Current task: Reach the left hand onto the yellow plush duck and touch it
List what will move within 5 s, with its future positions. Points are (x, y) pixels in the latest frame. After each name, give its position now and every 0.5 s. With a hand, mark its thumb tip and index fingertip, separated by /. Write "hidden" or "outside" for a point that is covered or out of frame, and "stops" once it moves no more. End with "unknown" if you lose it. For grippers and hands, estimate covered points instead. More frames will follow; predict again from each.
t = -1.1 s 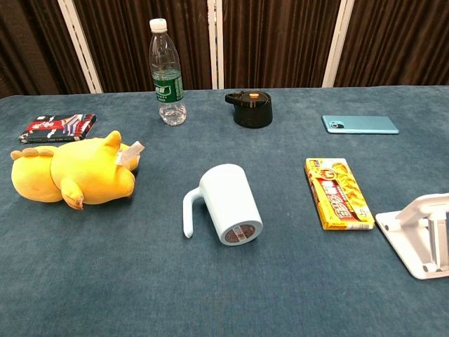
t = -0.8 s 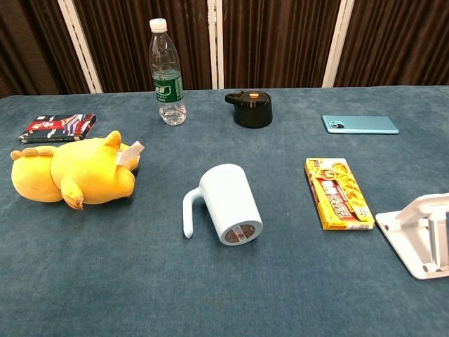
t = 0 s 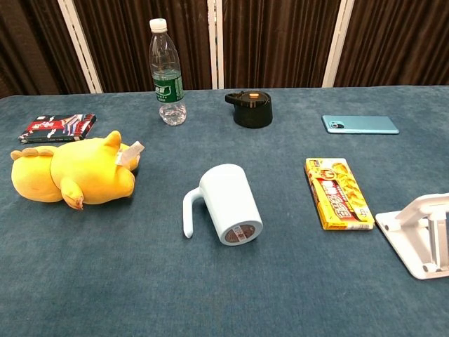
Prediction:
yellow plush duck: (74, 172) (74, 172) (74, 172) (74, 172) (79, 172) (83, 173) (84, 174) (85, 175) (87, 175) (78, 173) (71, 169)
left robot hand: outside outside (6, 128)/(56, 101) (36, 149)/(80, 124) (63, 160)/(103, 135) (85, 164)/(124, 138) (90, 166)/(128, 140) (82, 168)/(119, 142) (92, 168)/(129, 143) (74, 166)/(107, 140) (34, 146)/(69, 117)

